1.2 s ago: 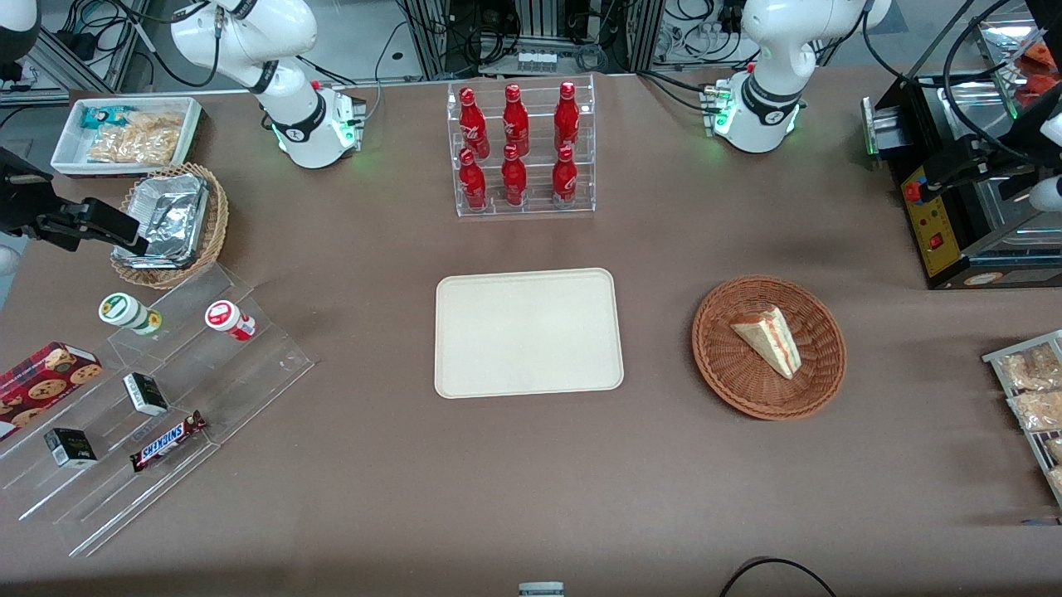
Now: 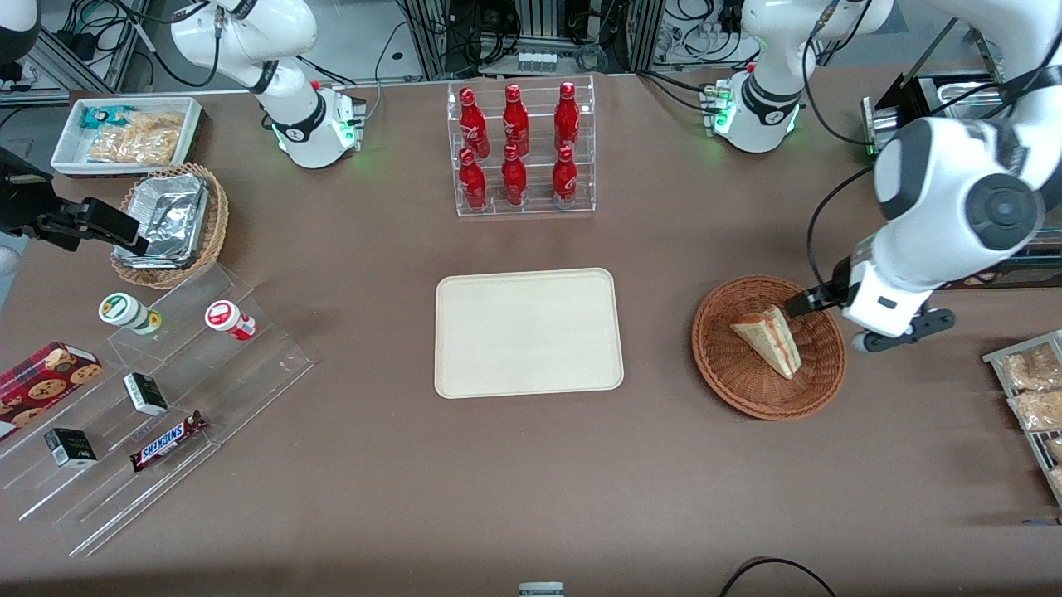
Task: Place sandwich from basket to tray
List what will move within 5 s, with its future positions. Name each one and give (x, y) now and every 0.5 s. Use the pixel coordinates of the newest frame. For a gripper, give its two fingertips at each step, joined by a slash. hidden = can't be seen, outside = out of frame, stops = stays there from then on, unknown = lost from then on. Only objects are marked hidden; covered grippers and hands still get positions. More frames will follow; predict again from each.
wrapped triangular sandwich: (768, 340) (768, 342) (768, 345) (769, 346) (770, 347) (754, 342) (726, 335) (620, 334) (549, 331) (529, 325) (529, 323)
gripper: (792, 313)/(841, 295) (763, 322)/(803, 300) (760, 323)/(796, 299) (752, 334)/(787, 310) (752, 339)/(779, 319) (770, 329)/(778, 324) (745, 302)/(752, 299) (601, 303)/(609, 301) (538, 305)/(545, 305) (526, 302)/(532, 302) (509, 307)/(539, 308)

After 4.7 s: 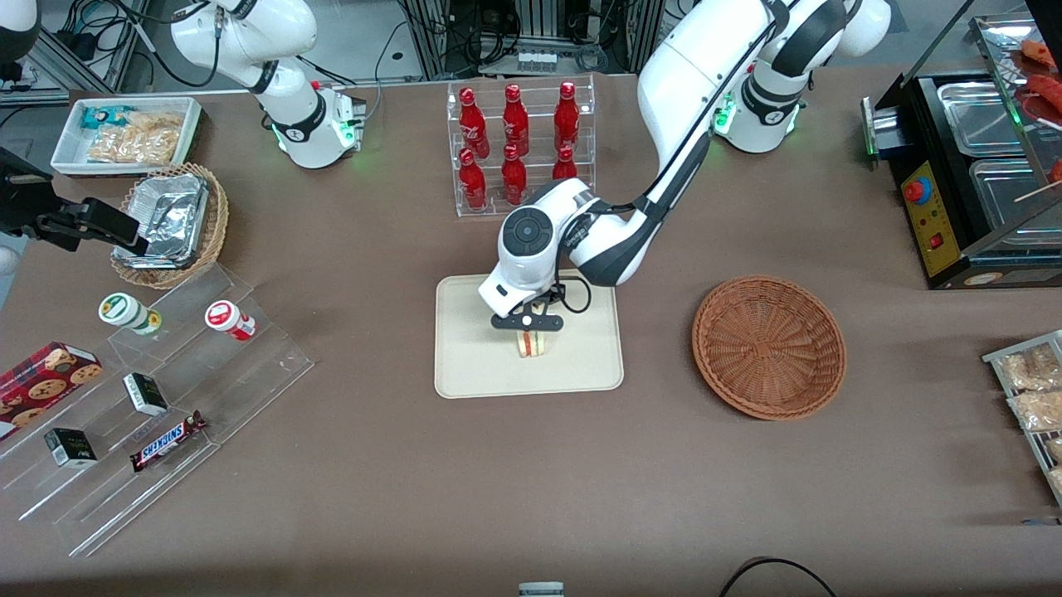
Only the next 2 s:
gripper: (523, 305)/(535, 305) (503, 303)/(546, 304) (581, 274)/(636, 265) (739, 237)/(802, 221) (863, 205)/(932, 194)

